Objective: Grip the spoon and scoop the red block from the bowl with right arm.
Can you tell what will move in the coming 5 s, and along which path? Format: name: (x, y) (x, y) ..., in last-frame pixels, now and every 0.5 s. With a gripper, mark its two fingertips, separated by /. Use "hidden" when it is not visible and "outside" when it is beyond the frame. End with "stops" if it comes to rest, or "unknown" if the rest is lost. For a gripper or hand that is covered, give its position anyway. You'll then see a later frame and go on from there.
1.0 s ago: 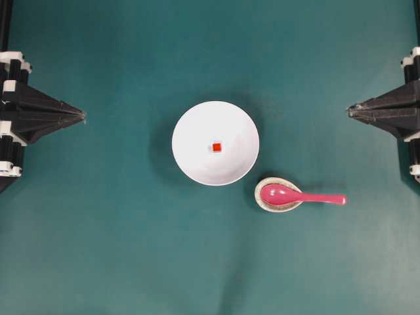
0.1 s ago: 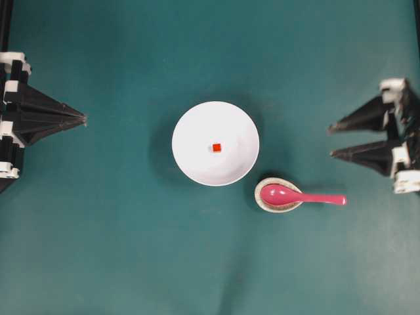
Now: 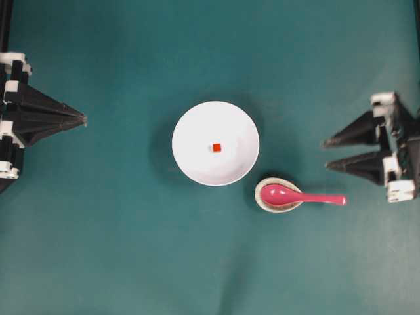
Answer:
pink spoon: (299, 196) (299, 196) (299, 196) (299, 196) (298, 197) (291, 196) (268, 178) (250, 146) (250, 140) (238, 146) (228, 142)
red block: (217, 148) (217, 148) (217, 148) (217, 148) (217, 148) (217, 148) (217, 148) (217, 148) (217, 148) (209, 148) (201, 144)
robot's left gripper: (87, 115)/(86, 121) (87, 116)/(86, 122) (88, 117)/(87, 123) (88, 117)/(87, 123) (88, 117)/(87, 123) (88, 117)/(87, 123) (88, 117)/(87, 123) (89, 121)/(88, 127) (89, 126)/(88, 132) stops
robot's right gripper: (333, 175)/(327, 138) (326, 204)/(324, 172) (324, 212)/(325, 180) (325, 215)/(325, 182) (326, 211)/(326, 186) (322, 215)/(321, 192) (301, 205)/(300, 182) (274, 150)/(279, 131) (262, 145)/(267, 124) (255, 152)/(260, 131) (224, 144)/(229, 122)

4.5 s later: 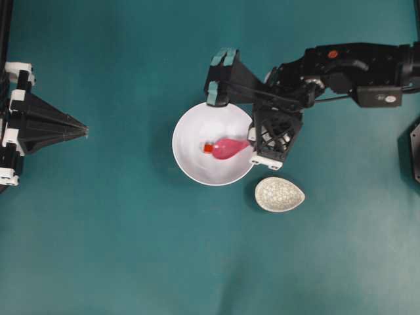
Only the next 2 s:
pink spoon: (237, 146) (227, 142) (217, 138) (233, 122) (241, 112)
red block: (208, 148) (201, 144) (193, 139) (206, 121) (212, 110)
robot's right gripper: (254, 153)/(258, 131) (223, 143)/(228, 122) (229, 144)/(234, 123) (264, 141)/(267, 117) (279, 127)/(280, 101)

